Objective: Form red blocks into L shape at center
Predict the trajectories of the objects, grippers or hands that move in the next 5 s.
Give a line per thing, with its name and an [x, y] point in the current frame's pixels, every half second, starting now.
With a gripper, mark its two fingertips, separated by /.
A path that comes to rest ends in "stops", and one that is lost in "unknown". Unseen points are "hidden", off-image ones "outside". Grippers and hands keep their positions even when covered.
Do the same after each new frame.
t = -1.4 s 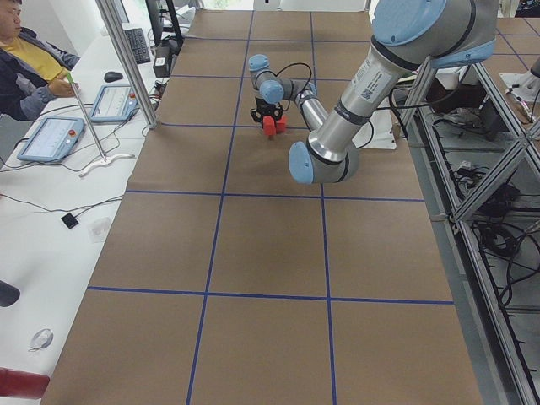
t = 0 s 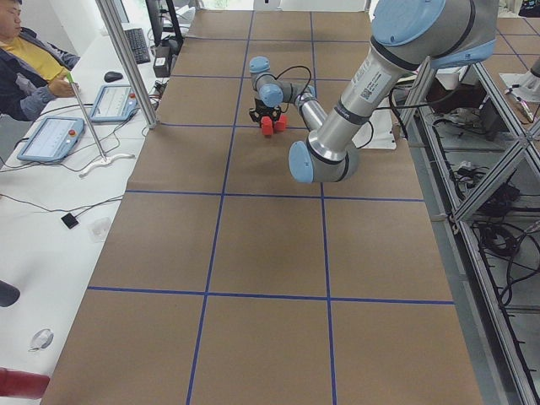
robot's left gripper: [262, 128]/[272, 127] [261, 128]/[272, 128] [261, 128]/[272, 128] [261, 128]/[272, 128] [262, 128]/[272, 128] [261, 129]/[275, 128] [255, 122]/[273, 122] [232, 132]/[252, 132] [203, 180]/[226, 175] [199, 246]/[220, 227] [220, 295]/[235, 266]

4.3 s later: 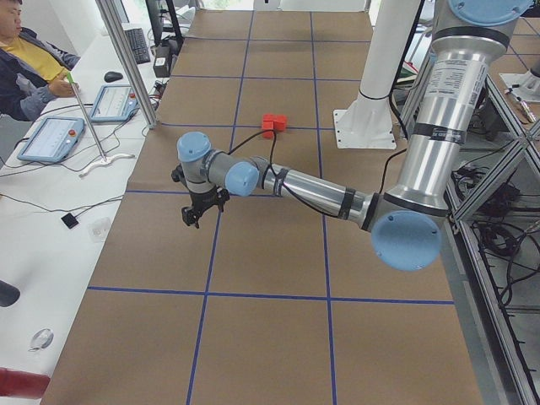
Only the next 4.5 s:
robot's left gripper: [198, 225]/[220, 210] [211, 287]/[228, 260] [233, 308]/[241, 276] [234, 311]/[241, 279] stops

